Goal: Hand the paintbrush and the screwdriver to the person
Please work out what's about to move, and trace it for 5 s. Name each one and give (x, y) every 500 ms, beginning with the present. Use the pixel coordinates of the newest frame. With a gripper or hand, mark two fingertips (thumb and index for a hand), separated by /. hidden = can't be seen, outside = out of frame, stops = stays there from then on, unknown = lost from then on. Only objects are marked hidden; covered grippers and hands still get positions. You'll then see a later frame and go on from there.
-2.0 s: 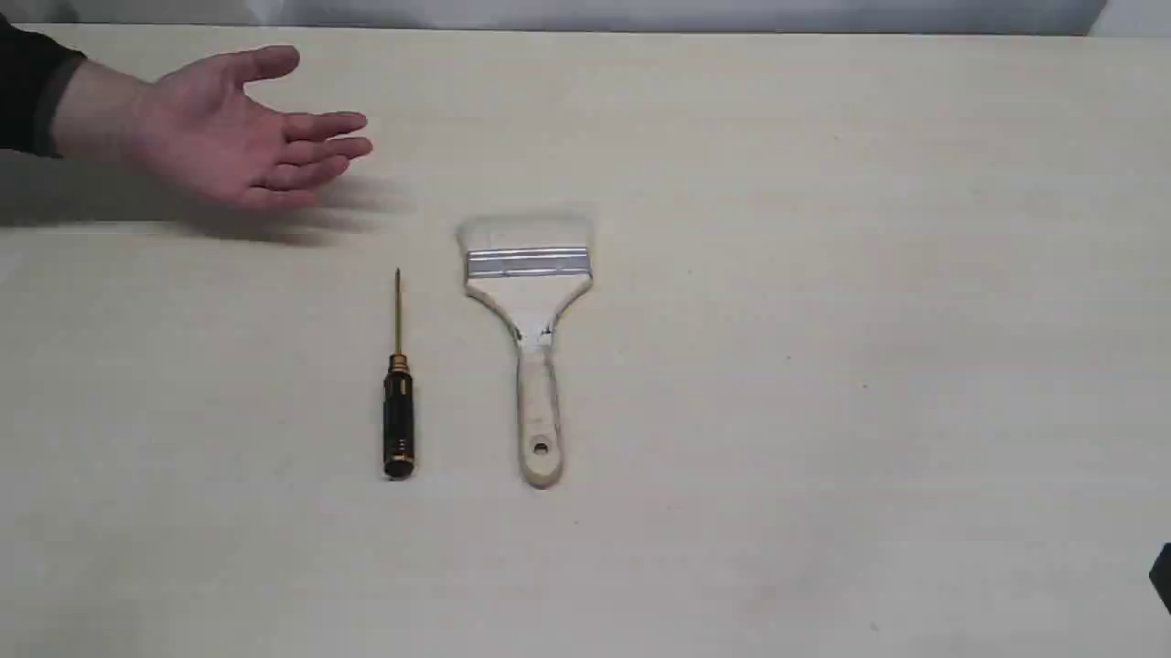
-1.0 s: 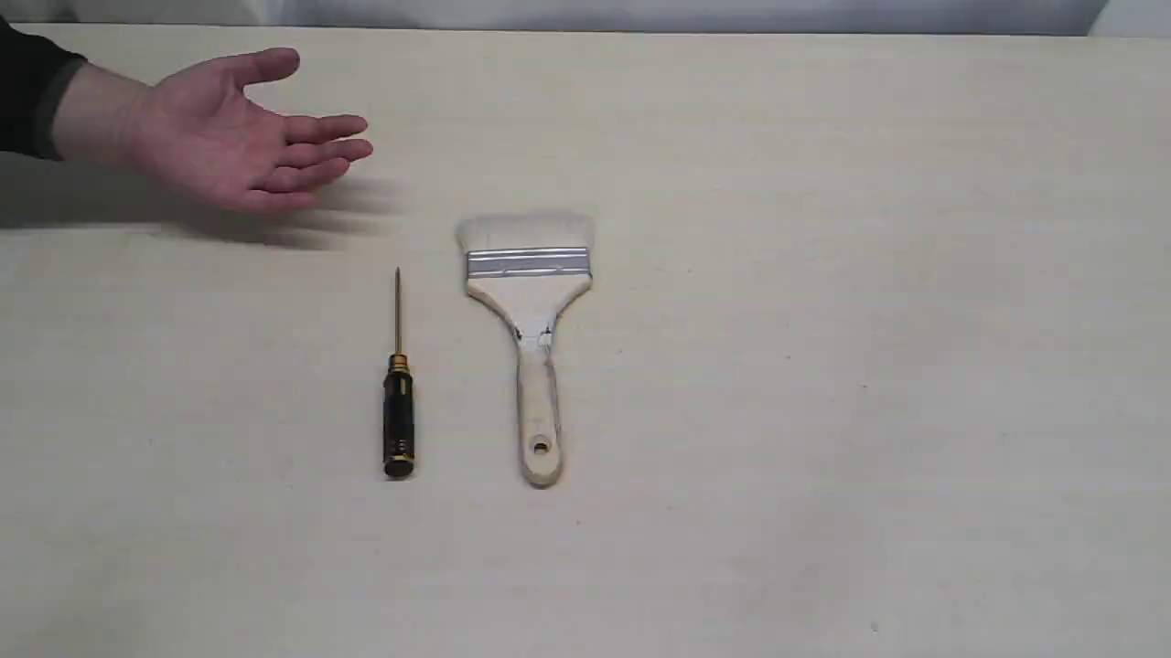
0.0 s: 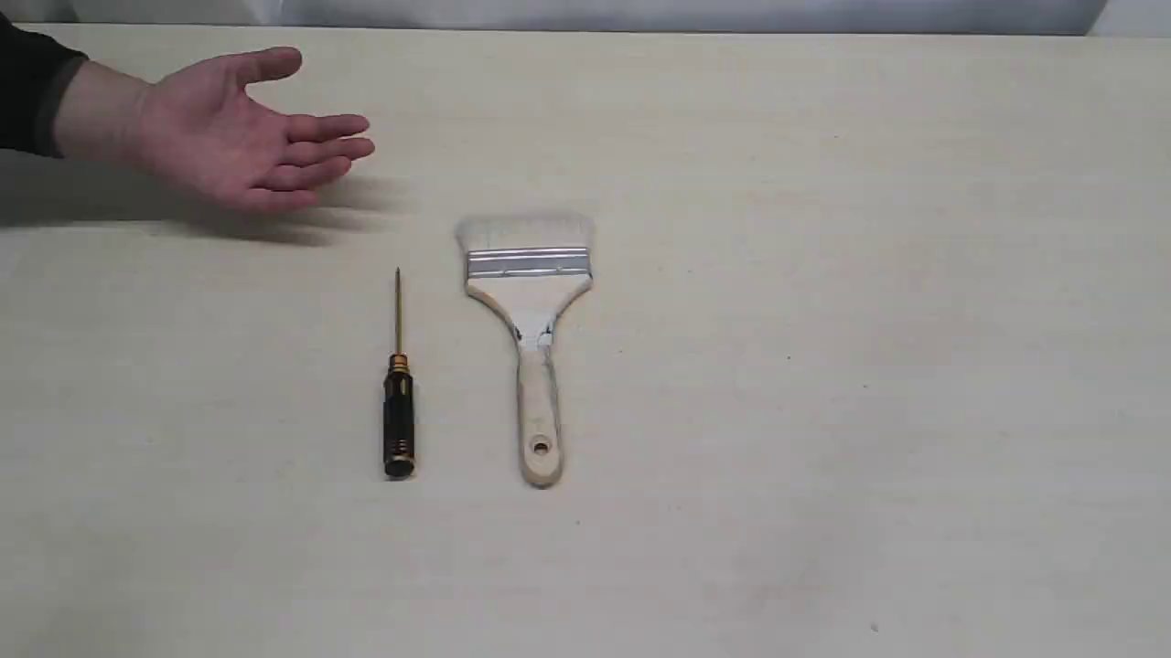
paintbrush with wooden handle: (531, 333) (531, 333) (531, 333) (531, 333) (531, 333) (528, 329) (510, 292) (466, 191) (290, 122) (257, 156) hidden
person's hand: (300, 58)/(366, 122) (298, 61)/(365, 126) (296, 64)/(364, 130) (296, 64)/(364, 130) (299, 64)/(367, 130) (306, 62)/(374, 128) (315, 51)/(385, 119) (321, 43)/(394, 116) (316, 50)/(400, 132) (283, 38)/(370, 144) outside
robot's right gripper: outside outside (1131, 16)/outside (642, 201)/(731, 177) (485, 300)/(568, 277) (503, 376)/(581, 351) (512, 344)/(555, 328) (474, 195)/(525, 173) (229, 96)/(287, 74) (266, 202)/(347, 163) (312, 129)/(415, 96)

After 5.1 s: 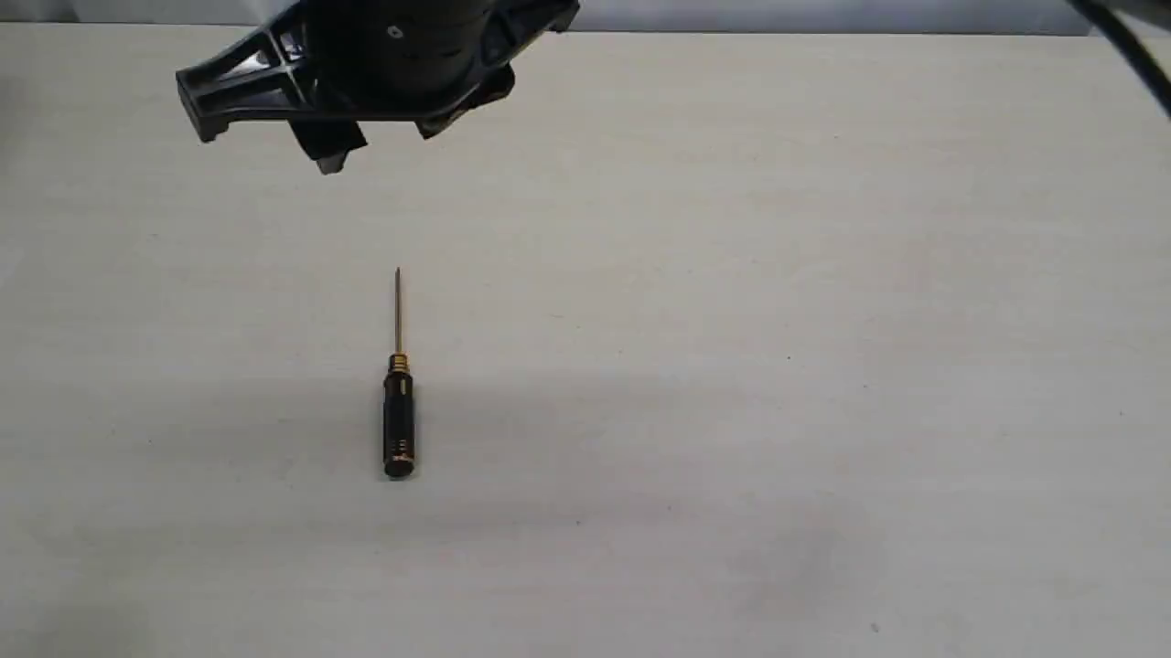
black and gold screwdriver: (399, 386) (399, 386) (407, 374) (401, 272) (255, 66) (241, 133) hidden hidden hidden hidden hidden
person's hand: outside (37, 168)/(81, 236) (318, 30)/(387, 104) (323, 47)/(390, 127) (314, 70)/(384, 167) (281, 80)/(346, 204) outside outside outside outside outside
robot's right gripper: (313, 157)/(415, 124) (353, 352)/(434, 315) (354, 420)/(411, 393) (413, 318)/(441, 301) (215, 68)/(252, 55) (203, 179)/(272, 147) outside (433, 37)/(447, 26) (604, 336)/(614, 324) (810, 179)/(822, 171) (1039, 142)/(1049, 137)

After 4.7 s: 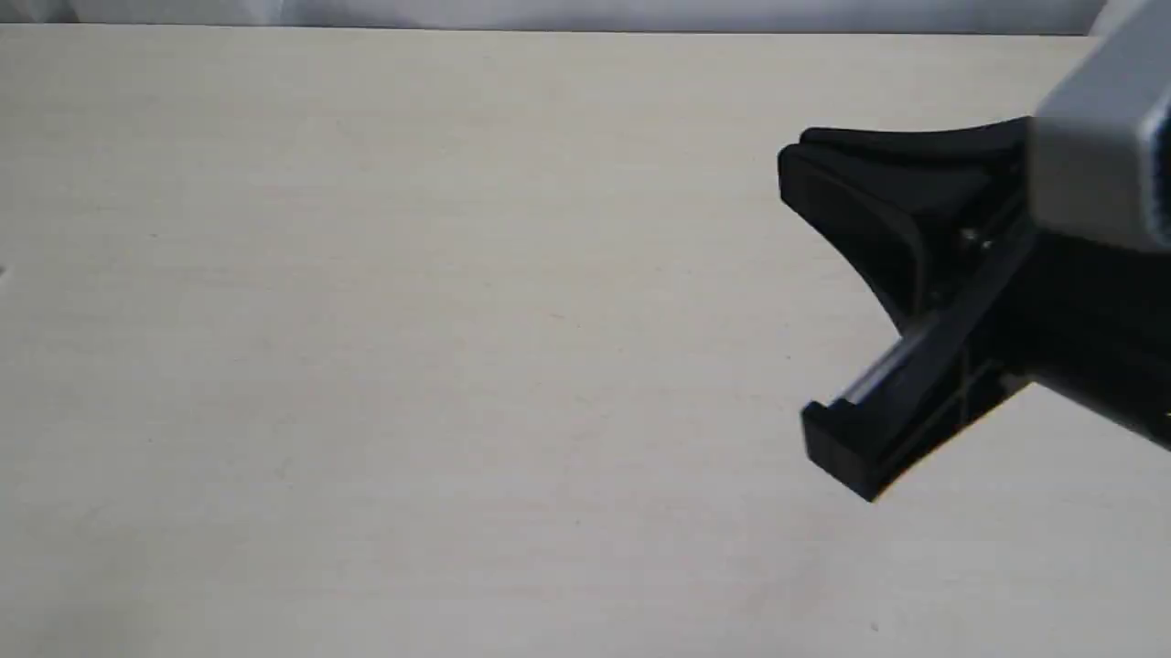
robot's right gripper: (784, 147)/(795, 140) outside outside outside outside outside outside outside outside outside outside

